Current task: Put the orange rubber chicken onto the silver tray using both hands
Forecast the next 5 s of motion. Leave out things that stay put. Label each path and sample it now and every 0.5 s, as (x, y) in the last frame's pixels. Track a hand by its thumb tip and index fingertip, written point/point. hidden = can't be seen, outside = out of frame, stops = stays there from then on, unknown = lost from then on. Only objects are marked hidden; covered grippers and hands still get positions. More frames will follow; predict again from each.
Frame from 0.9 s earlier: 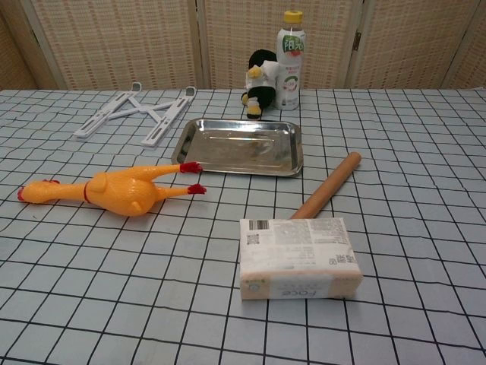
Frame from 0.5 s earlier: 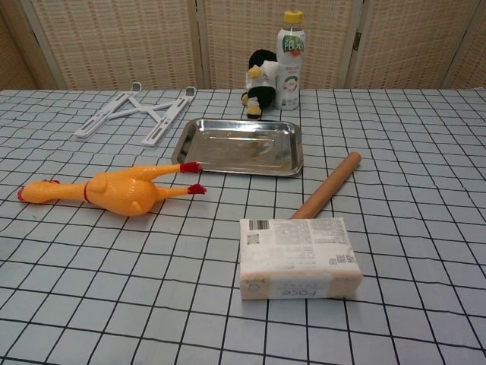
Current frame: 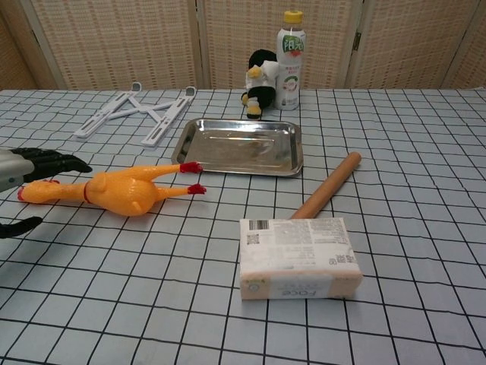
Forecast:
orange rubber chicken: (116, 190) (120, 182) (129, 164) (145, 159) (167, 159) (174, 160) (176, 163) (177, 161) (174, 165) (177, 161) (177, 157)
left robot hand: (41, 221)/(91, 170) (82, 207)/(123, 163) (99, 182)/(127, 146) (113, 177)/(141, 138) (133, 176)/(165, 136) (139, 173)/(173, 135) (142, 174)/(176, 137) (141, 170)/(174, 132) (136, 164)/(162, 136) (138, 162)/(163, 132) (137, 159)/(163, 128)
right robot hand: outside outside outside (466, 186)/(417, 69) (312, 182)/(274, 84) (225, 189)/(202, 108) (202, 193)/(193, 133) (197, 190)/(188, 132) (213, 214)/(194, 135) (210, 209)/(185, 126) (198, 185)/(189, 127)

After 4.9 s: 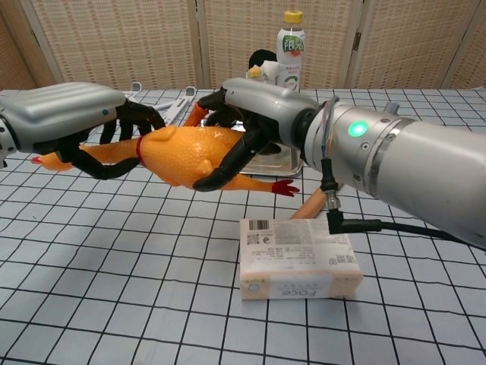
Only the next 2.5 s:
orange rubber chicken: (178, 157) (175, 154) (173, 144) (195, 137) (219, 141) (232, 148)
silver metal tray: (238, 147) (238, 147) (238, 147) (238, 147) (245, 146) (253, 146)
left robot hand: (138, 160)/(164, 129) (134, 154)/(160, 125) (137, 146)/(160, 118) (164, 140)/(181, 116) (195, 140)/(210, 112) (213, 141)/(231, 106)
right robot hand: (194, 186)/(185, 128) (212, 181)/(202, 126) (278, 167)/(249, 79) (371, 163)/(328, 61) (413, 165)/(371, 72) (422, 163)/(381, 75)

